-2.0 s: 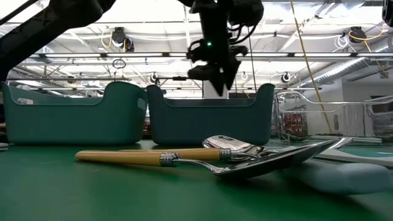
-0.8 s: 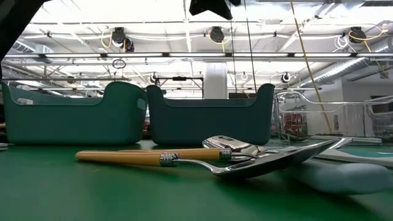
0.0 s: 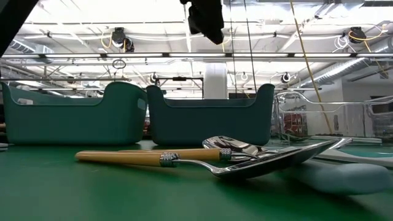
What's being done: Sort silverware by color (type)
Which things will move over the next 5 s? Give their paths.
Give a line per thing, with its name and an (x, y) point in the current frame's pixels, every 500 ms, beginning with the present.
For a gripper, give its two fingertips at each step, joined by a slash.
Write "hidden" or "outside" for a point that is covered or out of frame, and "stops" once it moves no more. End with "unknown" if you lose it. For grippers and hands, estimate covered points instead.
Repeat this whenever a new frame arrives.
teal-handled spoon: (295, 152) (295, 152) (295, 152) (295, 152) (295, 152) (295, 152) (295, 152) (295, 152) (301, 138) (314, 75) (289, 35)
light-blue-handled spoon: (316, 169) (316, 169) (316, 169) (316, 169) (316, 169) (316, 169) (326, 167) (329, 170) stops
robot's left gripper: (220, 40)/(220, 25) (221, 66)/(224, 55) (258, 48)/(265, 31) (271, 53)/(270, 47) (291, 81)/(284, 82) (287, 121)/(275, 125) (266, 154)/(250, 159) (263, 156)/(257, 158) (274, 148)/(271, 149) (281, 82)/(282, 80) (255, 42)/(255, 38)

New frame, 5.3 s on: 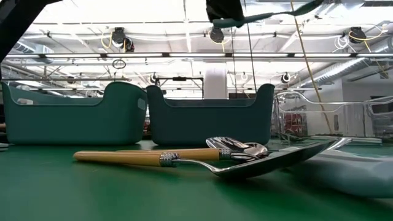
teal-handled spoon: (268, 15) (227, 22) (189, 29) (118, 55) (83, 74) (73, 79) hidden hidden hidden hidden hidden
robot's left gripper: (242, 24)/(242, 20) (206, 27)/(205, 24) (173, 30)/(173, 28) (110, 56)/(113, 55) (70, 74)/(75, 74) (63, 77)/(68, 78) (67, 101)/(73, 102) (79, 107)/(96, 108) (134, 59)/(146, 57) (148, 27)/(149, 20) (153, 27)/(148, 16)
robot's right gripper: outside outside outside outside outside outside outside outside outside/(339, 0) outside outside

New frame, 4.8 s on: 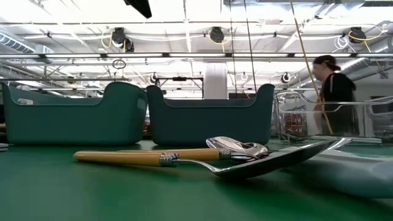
grey-blue-handled spoon: (303, 153) (303, 153) (303, 153) (303, 153) (303, 153) (297, 153) (287, 152) (295, 148) (313, 49) (318, 25) (319, 19)
wooden-handled spoon: (205, 162) (205, 162) (205, 162) (205, 162) (205, 162) (200, 163) (193, 163) (160, 163) stops
wooden-handled spoon: (233, 153) (233, 153) (233, 153) (233, 153) (233, 153) (229, 154) (222, 155) (209, 156) stops
light-blue-handled spoon: (329, 170) (329, 170) (329, 170) (329, 170) (329, 170) (327, 171) (325, 173) (321, 171) (319, 167) stops
robot's left gripper: (151, 18)/(147, 8) (155, 32)/(150, 20) (157, 43)/(150, 31) (156, 46)/(148, 31) (159, 43)/(155, 27) (153, 42)/(152, 24) (156, 43)/(159, 26) (152, 36)/(153, 19) (158, 42)/(160, 28) (168, 51)/(172, 41) (170, 52)/(177, 40)
robot's right gripper: outside outside/(380, 8) outside/(390, 4) outside/(374, 34) (366, 31)/(351, 77) (366, 150)/(352, 158) (372, 199)/(368, 196) (381, 167)/(379, 167) (380, 46)/(378, 50) (355, 17)/(354, 20) (325, 22)/(324, 24)

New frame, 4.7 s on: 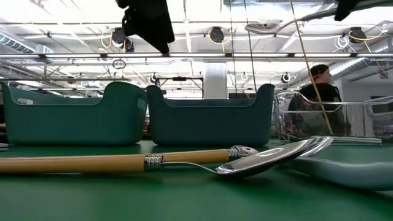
grey-blue-handled spoon: (319, 16) (319, 21) (327, 27) (330, 49) (339, 73) (338, 88) (335, 100) (332, 112) (335, 139) stops
robot's left gripper: (169, 52)/(173, 42) (177, 50)/(185, 38) (185, 50)/(194, 37) (186, 48)/(196, 35) (184, 46)/(195, 31) (186, 49)/(196, 36) (184, 50)/(194, 37) (185, 51)/(195, 39) (183, 48)/(193, 35) (154, 49)/(162, 33) (129, 43)/(134, 20)
robot's right gripper: (339, 18)/(338, 20) (326, 23)/(326, 25) (336, 29)/(336, 30) (338, 47)/(338, 48) (344, 75)/(344, 75) (349, 96)/(348, 96) (348, 103)/(346, 102) (341, 107)/(339, 106) (336, 103)/(334, 101) (306, 66)/(309, 69) (311, 45)/(311, 52)

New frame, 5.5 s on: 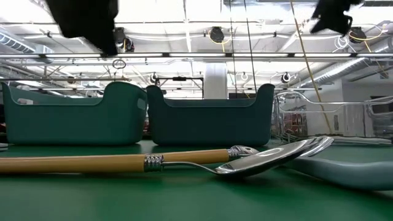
wooden-handled spoon: (157, 162) (157, 162) (157, 162) (157, 162) (157, 162) (157, 162) (158, 167) (176, 149) (224, 85) (251, 44) (238, 37)
robot's left gripper: (117, 50)/outside (51, 77)/outside (50, 95)/outside (110, 81)/(65, 48) (153, 89)/(116, 58) (167, 156)/(153, 164) (180, 180)/(177, 188) (205, 167)/(206, 169) (253, 89)/(256, 88) (275, 42)/(279, 38) (255, 31)/(257, 28)
robot's right gripper: (312, 19)/(312, 32) outside outside outside outside outside outside outside outside outside outside

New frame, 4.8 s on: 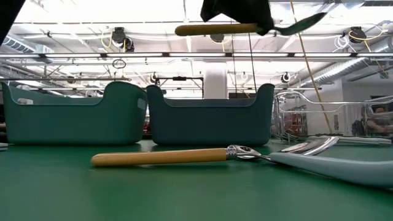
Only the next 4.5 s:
wooden-handled spoon: (251, 28) (220, 51) (211, 80) (208, 103) hidden hidden hidden hidden hidden hidden
robot's left gripper: (268, 31)/(271, 28) (231, 54)/(232, 53) (219, 83)/(220, 82) (218, 108)/(218, 107) (214, 121)/(218, 120) (231, 69)/(236, 65) (269, 36)/(278, 24) (222, 19)/outside (212, 44)/(213, 35) (157, 51)/(159, 39)
robot's right gripper: outside outside outside outside outside/(307, 8) outside/(308, 13) outside/(316, 2) outside/(335, 1) outside/(366, 9) outside/(354, 17)

